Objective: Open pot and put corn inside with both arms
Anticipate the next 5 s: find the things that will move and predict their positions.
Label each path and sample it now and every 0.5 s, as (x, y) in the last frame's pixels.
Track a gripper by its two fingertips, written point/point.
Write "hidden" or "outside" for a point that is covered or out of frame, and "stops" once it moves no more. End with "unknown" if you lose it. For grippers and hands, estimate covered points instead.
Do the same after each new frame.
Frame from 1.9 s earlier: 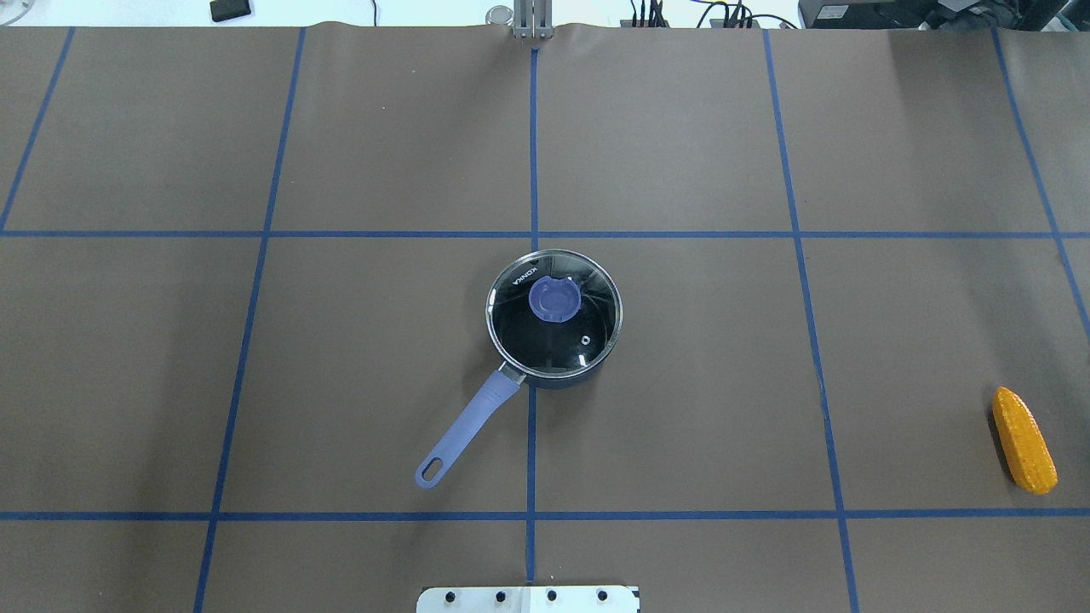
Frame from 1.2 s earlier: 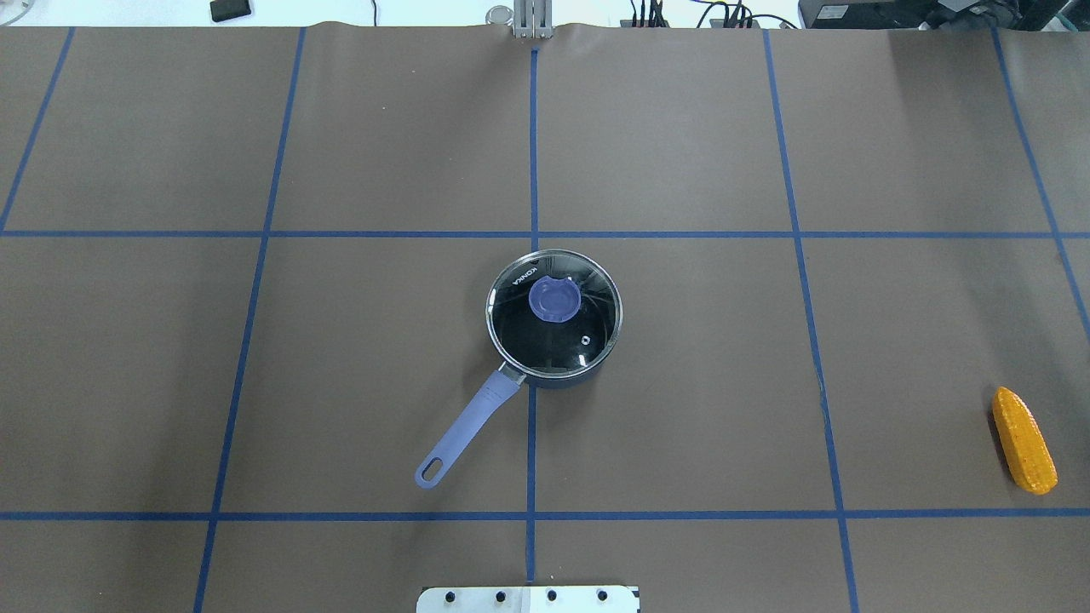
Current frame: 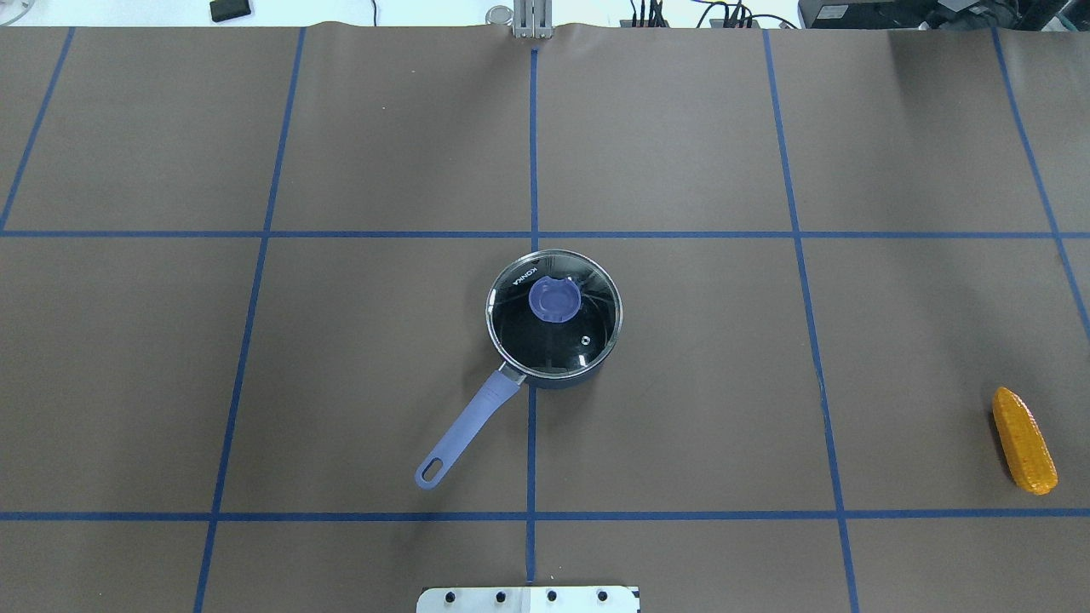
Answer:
glass lid with blue knob: (554, 313) (554, 313) (554, 313) (554, 313) (554, 313) (554, 313) (560, 307) (455, 275) (264, 238) (99, 277) (61, 319)
robot's left gripper: outside (147, 166)/(211, 172) (344, 231)/(416, 237) (484, 277)/(559, 281) (522, 281)/(595, 285) (528, 293)/(595, 298) (538, 291)/(588, 295) (449, 253)/(502, 265) (248, 201)/(295, 225) (83, 243)/(116, 273) (41, 296)/(70, 324)
robot's right gripper: outside (1077, 145)/outside (1076, 146)/outside (1074, 147)/outside (1073, 148)/outside stops

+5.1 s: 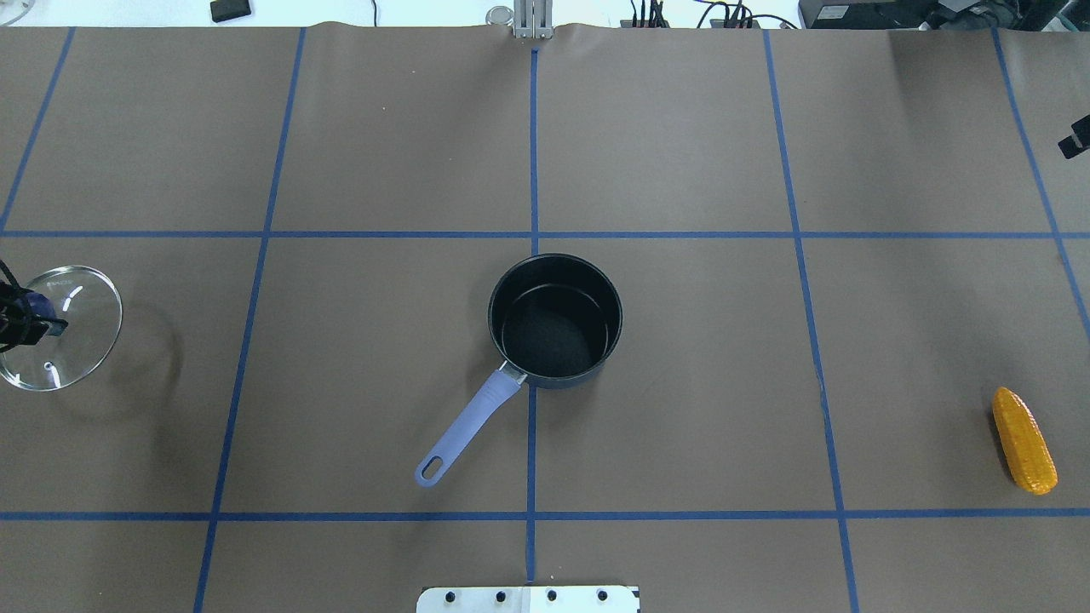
yellow corn cob: (1024, 439) (1024, 439) (1024, 439) (1024, 439) (1024, 439) (1024, 439) (1024, 439) (1021, 438) (1003, 421) (927, 341) (804, 257)
robot's left gripper: (42, 301)/(70, 328) (51, 315)/(78, 342) (43, 306)/(82, 343) outside outside outside outside outside outside outside outside
robot's right gripper: (1065, 151)/outside (1065, 152)/outside (1065, 151)/outside (1035, 157)/outside (981, 219)/(1056, 212) (993, 342)/(1064, 338) (1005, 403)/(1073, 397) (1000, 433)/(1052, 426) (977, 425)/(1004, 420) (913, 341)/(939, 340) (785, 237)/(813, 238)

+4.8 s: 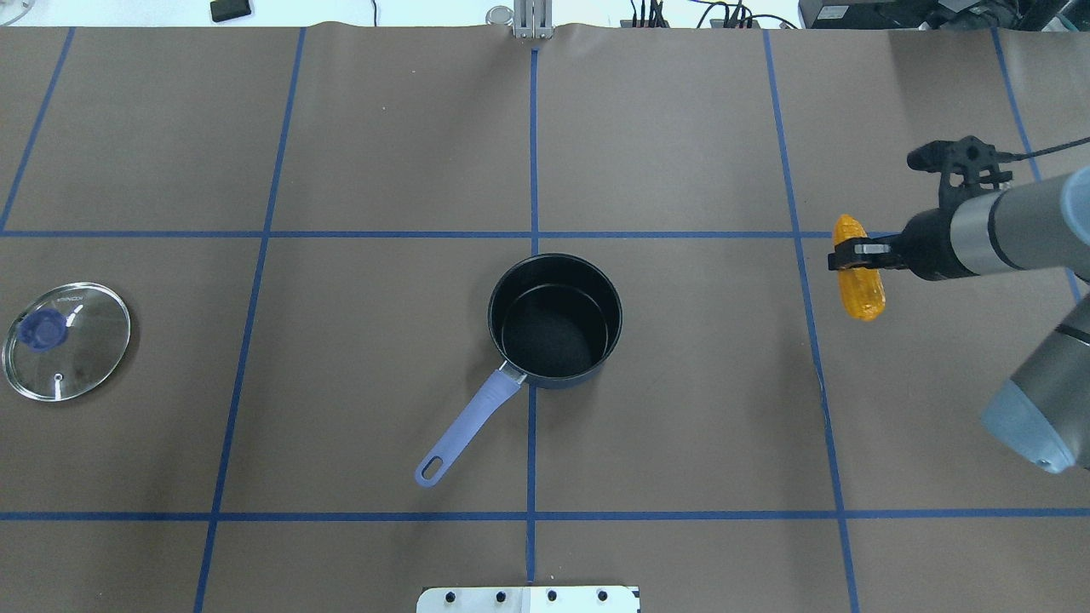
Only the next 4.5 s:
yellow corn cob: (857, 267) (702, 237) (584, 286) (544, 322) stops
robot's right gripper: (832, 266)/(858, 266) (678, 226)/(709, 229) (559, 254)/(592, 260) (537, 237)/(606, 250) (674, 135)/(744, 140) (908, 112)/(976, 97) outside outside outside outside

